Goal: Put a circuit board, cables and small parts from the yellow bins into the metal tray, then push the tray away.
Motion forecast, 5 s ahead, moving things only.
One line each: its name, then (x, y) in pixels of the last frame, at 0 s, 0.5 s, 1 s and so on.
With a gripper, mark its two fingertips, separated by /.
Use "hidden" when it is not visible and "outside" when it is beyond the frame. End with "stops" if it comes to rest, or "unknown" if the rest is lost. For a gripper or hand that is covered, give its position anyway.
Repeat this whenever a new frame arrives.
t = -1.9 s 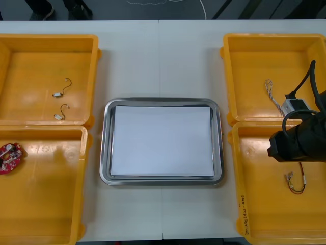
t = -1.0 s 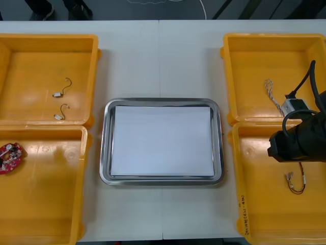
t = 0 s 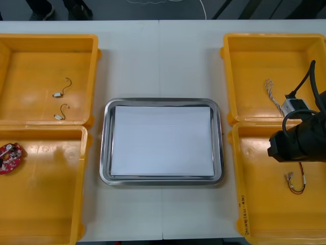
robot's left gripper: (4, 163)/outside (4, 163)/outside (4, 163)/outside (4, 163)/outside (4, 164)/outside outside outside outside outside outside outside
robot's right gripper: (267, 154)/(285, 154) (267, 154)/(285, 154) (267, 154)/(285, 154) (267, 154)/(285, 154) (267, 154)/(285, 154) (267, 154)/(285, 154) (267, 156)/(286, 156) (283, 161)/(300, 155) (298, 162)/(314, 157) (301, 169)/(318, 166) (298, 178)/(314, 177)

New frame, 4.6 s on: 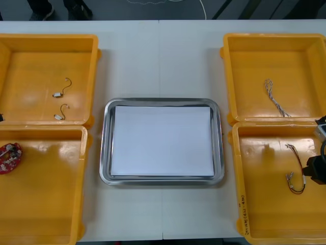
round red circuit board: (7, 159) (7, 159) (7, 159) (7, 159) (7, 159) (7, 159) (7, 159) (6, 160) (7, 163) (8, 167) (10, 171)
red, black and yellow cable: (296, 170) (296, 170) (296, 170) (296, 170) (297, 170) (298, 170) (299, 174) (297, 171) (282, 161) (267, 157) (252, 154)
robot's right gripper: (300, 173)/(317, 170) (298, 178)/(314, 177) (298, 183)/(314, 183) (293, 182)/(309, 182) (292, 176)/(307, 177) (300, 177)/(301, 177) (302, 185)/(302, 185) (300, 177)/(300, 177) (285, 162)/(285, 162) (266, 152)/(267, 152) (250, 151)/(251, 151)

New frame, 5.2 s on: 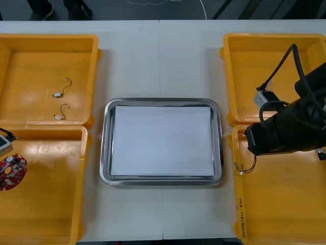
round red circuit board: (10, 173) (17, 177) (25, 181) (32, 186) stops
robot's left gripper: outside (16, 192)/(13, 189) (24, 197)/(21, 194) (26, 199)/(16, 190) (11, 195)/outside outside outside (1, 169)/outside (5, 164)/outside (18, 163)/(6, 178) (25, 171)/(13, 185)

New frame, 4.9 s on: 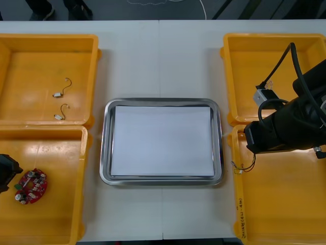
round red circuit board: (31, 186) (31, 186) (31, 186) (31, 186) (31, 186) (24, 189) (9, 186) (2, 164) (20, 142) (67, 135) (101, 129)
robot's left gripper: (23, 169)/(11, 184) (27, 174)/(15, 189) (26, 175)/(15, 190) (29, 177)/(18, 191) (24, 183)/(22, 186) (20, 184)/(18, 186) outside outside (16, 132)/(13, 133) (63, 128)/(59, 129) (94, 122)/(91, 123)

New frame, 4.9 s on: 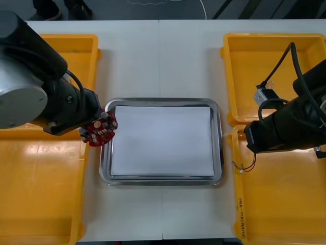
round red circuit board: (99, 128) (115, 141) (121, 154) (128, 155) (131, 153) (132, 155) stops
red, black and yellow cable: (245, 152) (245, 152) (245, 152) (245, 152) (245, 152) (245, 152) (245, 152) (246, 151) (246, 151) (242, 152) (215, 150)
robot's left gripper: (90, 120)/(87, 122) (109, 133)/(106, 134) (115, 148)/(112, 149) (121, 146)/(118, 146) (125, 145)/(123, 146) (126, 148)/(123, 149) (134, 146)/(118, 151) (127, 150)/(110, 154) (122, 128)/(104, 134) (67, 99)/(49, 107) (27, 82)/(7, 88)
robot's right gripper: (248, 146)/(248, 146) (248, 146)/(248, 146) (248, 146)/(248, 146) (248, 146)/(248, 146) (248, 146)/(248, 146) (248, 146)/(248, 146) (248, 146)/(248, 146) (248, 146)/(248, 146) (249, 145)/(249, 145) (243, 145)/(244, 145) (216, 147)/(216, 146)

